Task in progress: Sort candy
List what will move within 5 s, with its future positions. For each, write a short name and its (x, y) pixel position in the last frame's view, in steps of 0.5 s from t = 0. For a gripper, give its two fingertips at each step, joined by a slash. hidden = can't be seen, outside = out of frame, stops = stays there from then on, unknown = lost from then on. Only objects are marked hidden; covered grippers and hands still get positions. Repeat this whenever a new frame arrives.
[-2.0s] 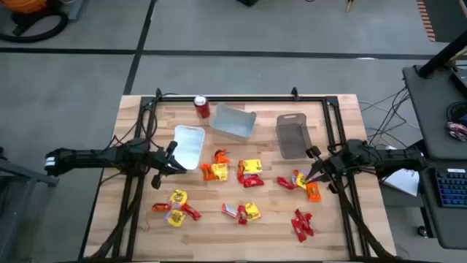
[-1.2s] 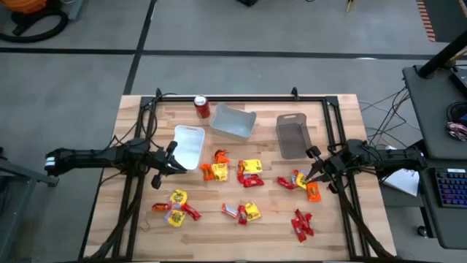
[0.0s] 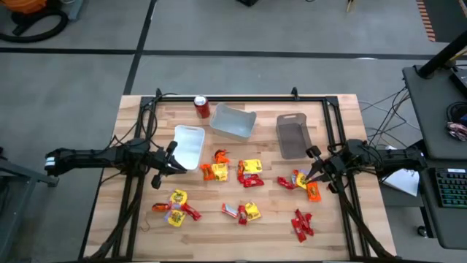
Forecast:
robot's left gripper: (187, 172)/(186, 173) (187, 169)/(187, 170) (175, 135)/(175, 136) (177, 134)/(177, 135) (204, 151)/(204, 151) (221, 167)/(221, 168) (216, 171)/(217, 180) (209, 172)/(211, 181) (210, 172)/(211, 179) (212, 176)/(212, 176) (212, 177)/(212, 177)
robot's right gripper: (305, 183)/(304, 181) (304, 182)/(303, 180) (301, 161)/(301, 159) (297, 153)/(297, 152) stops

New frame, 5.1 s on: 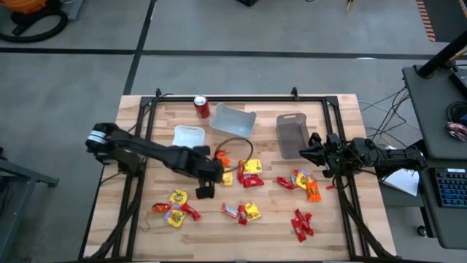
red candy bar: (286, 183) (286, 183) (286, 183) (286, 183) (286, 183) (286, 183) (286, 183) hidden hidden hidden (272, 174)
robot's left gripper: (211, 173)/(211, 173) (187, 150)/(187, 150) (185, 150)/(185, 151) (191, 146)/(192, 151) (211, 148)/(212, 153) stops
robot's right gripper: (297, 155)/(297, 154) (297, 155)/(297, 154) (297, 152)/(297, 151) (296, 152)/(296, 151) (289, 154)/(290, 153) (293, 164)/(293, 163) (287, 181)/(288, 180) (286, 188)/(290, 182) (287, 188)/(289, 184) (287, 186)/(288, 186) (270, 182)/(271, 181)

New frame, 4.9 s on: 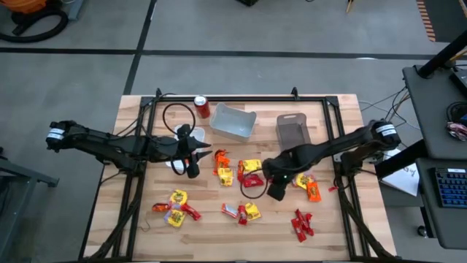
red candy bar: (274, 179) (258, 142) hidden hidden hidden hidden (296, 135) stops
robot's left gripper: (211, 146)/(212, 151) (211, 146)/(212, 151) (211, 146)/(212, 151) (210, 147)/(211, 151) (210, 147)/(212, 151) (210, 147)/(212, 151) (210, 147)/(212, 151) (211, 147)/(212, 152) (217, 151)/(218, 156) (224, 173)/(224, 177) (224, 176)/(223, 185)
robot's right gripper: (274, 184)/(275, 184) (259, 147)/(260, 147) (293, 121)/(294, 121) (299, 129)/(300, 129) (297, 135)/(298, 134) (296, 135)/(298, 134) (295, 135)/(299, 133) (294, 130)/(297, 129) (290, 135)/(292, 133) (288, 150)/(290, 148) (287, 156)/(288, 153)

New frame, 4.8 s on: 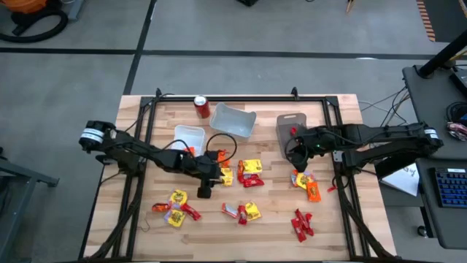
yellow candy packet: (225, 176) (225, 176) (226, 176) (226, 177) (228, 174) (232, 174) (235, 175) (234, 174) (231, 143) (231, 134) (231, 126)
robot's left gripper: (224, 177)/(223, 183) (224, 174)/(222, 184) (222, 177)/(222, 181) (222, 178)/(222, 178) (224, 174)/(224, 174) (229, 176)/(229, 177) (231, 177)/(231, 177) (230, 174)/(230, 176) (214, 157)/(214, 161) (198, 138)/(199, 142) (196, 138)/(197, 142)
robot's right gripper: (287, 155)/(289, 152) (285, 156)/(287, 154) (284, 158)/(285, 155) (279, 159)/(281, 156) (259, 166)/(259, 162) (243, 176)/(241, 166) (237, 180)/(235, 172) (235, 175)/(235, 175) (232, 138)/(232, 138) (233, 115)/(233, 115) (231, 121)/(231, 121)

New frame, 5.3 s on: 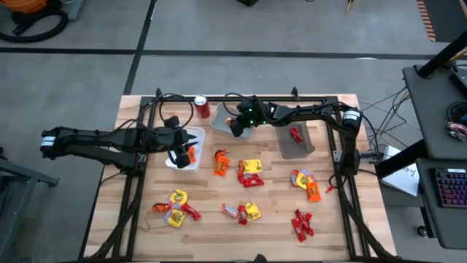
robot's left gripper: (196, 138)/(197, 142) (196, 138)/(197, 142) (196, 138)/(197, 142) (197, 136)/(198, 140) (187, 125)/(188, 127) (185, 133)/(187, 134) (185, 132)/(187, 133) (189, 145)/(191, 147) (176, 188)/(178, 190) (160, 205)/(162, 211) (159, 201)/(161, 211)
robot's right gripper: (232, 121)/(232, 121) (229, 119)/(231, 117) (230, 121)/(234, 117) (235, 118)/(235, 113) (246, 96)/(247, 94) (255, 103)/(256, 102) (254, 100)/(254, 99) (252, 120)/(252, 119) (259, 139)/(259, 138) (262, 145)/(263, 144) (262, 145)/(262, 144)

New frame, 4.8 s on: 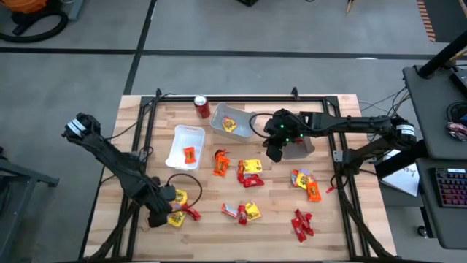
robot's left gripper: (159, 202)/(161, 212) (157, 199)/(160, 209) (158, 204)/(159, 205) (172, 198)/(173, 199) (193, 156)/(193, 156) (183, 140)/(183, 140) (180, 138)/(182, 138) (181, 136)/(185, 139) (207, 148)/(208, 153) (212, 157)/(213, 162) (213, 157)/(214, 161)
robot's right gripper: (263, 145)/(263, 144) (261, 144)/(261, 143) (261, 146)/(261, 145) (255, 152)/(255, 151) (247, 154)/(247, 152) (246, 153)/(246, 152) (248, 154)/(248, 153) (248, 155)/(248, 154) (253, 176)/(253, 175) (266, 192)/(266, 191) (264, 201)/(264, 199)

